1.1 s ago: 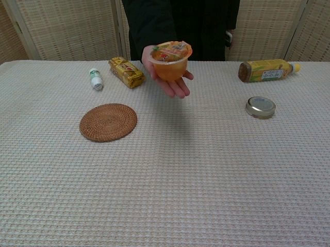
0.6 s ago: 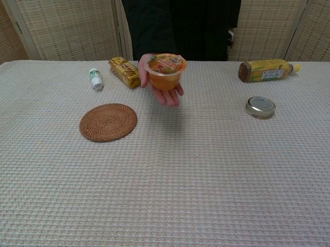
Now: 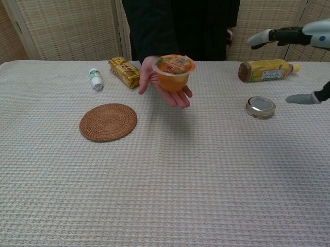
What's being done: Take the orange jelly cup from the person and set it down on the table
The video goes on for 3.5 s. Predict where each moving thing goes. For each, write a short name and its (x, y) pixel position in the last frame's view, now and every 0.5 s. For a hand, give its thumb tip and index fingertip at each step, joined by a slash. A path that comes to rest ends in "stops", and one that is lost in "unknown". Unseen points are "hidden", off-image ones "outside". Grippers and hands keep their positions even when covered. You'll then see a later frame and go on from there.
orange jelly cup: (173, 72) (173, 72) (171, 71) (167, 70) (209, 68) (243, 94) (245, 116) (244, 117)
human hand: (141, 93)/(174, 105) (138, 92)/(173, 105) (134, 91)/(170, 106) (130, 90)/(167, 106) (126, 89)/(164, 107) (128, 87)/(166, 104) stops
five-fingered robot hand: (287, 99)/(249, 42) (208, 97)/(175, 48) (179, 91)/(153, 50) (172, 86)/(149, 53) (213, 84)/(187, 51) (245, 109)/(222, 79) (260, 117)/(238, 87) (276, 100)/(254, 66)

